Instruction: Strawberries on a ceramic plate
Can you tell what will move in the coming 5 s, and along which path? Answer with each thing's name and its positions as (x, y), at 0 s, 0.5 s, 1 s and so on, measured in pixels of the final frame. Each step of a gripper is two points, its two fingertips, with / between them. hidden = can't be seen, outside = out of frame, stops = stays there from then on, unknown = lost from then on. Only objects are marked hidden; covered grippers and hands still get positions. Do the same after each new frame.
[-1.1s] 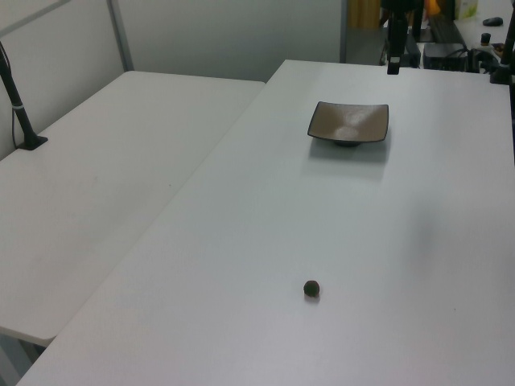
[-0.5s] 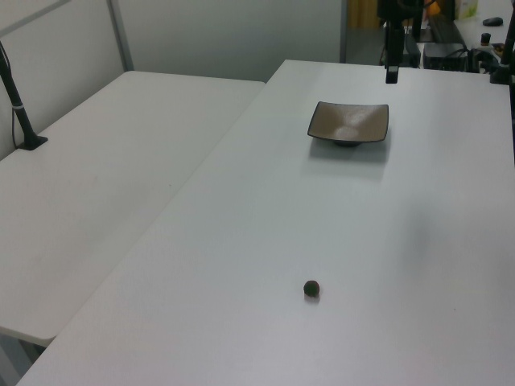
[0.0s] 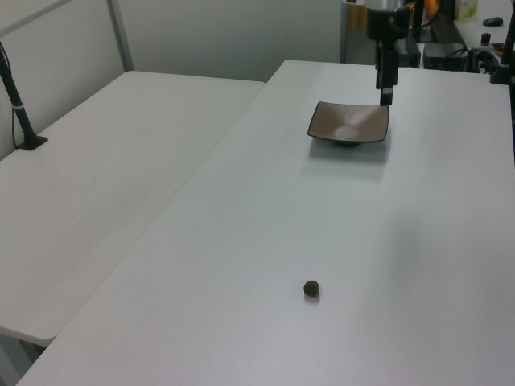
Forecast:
red strawberry with green top: (311, 289) (311, 289) (311, 289) (311, 289) (311, 289) (311, 289) (311, 289) (311, 289) (308, 276) (309, 219) (328, 136)
gripper: (382, 90)/(386, 105) (367, 119)/(370, 137) (339, 160)/(337, 181) (329, 203)/(329, 231) (321, 237)/(321, 267) (318, 266)/(320, 298) (314, 281)/(316, 310) (309, 287)/(310, 304) (306, 285)/(307, 298) (306, 226)/(305, 238) (326, 135)/(323, 144)

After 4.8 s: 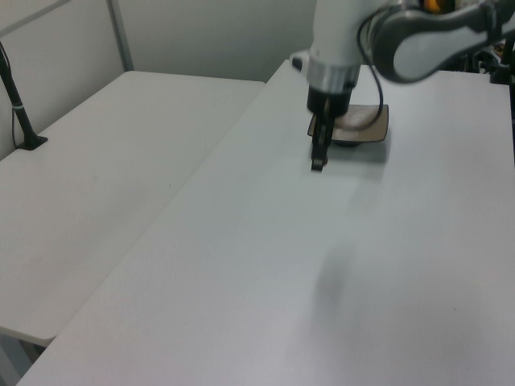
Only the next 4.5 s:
red strawberry with green top: (319, 160) (344, 93) (361, 72) (355, 81) (344, 102) (340, 126) (341, 131) (350, 130) stops
gripper: (318, 165)/(316, 175) (342, 96)/(341, 103) (358, 75)/(360, 81) (353, 82)/(354, 89) (342, 100)/(342, 107) (339, 124)/(339, 131) (338, 123)/(339, 136) (354, 88)/(356, 104) (393, 46)/(395, 58) (395, 49)/(391, 61)

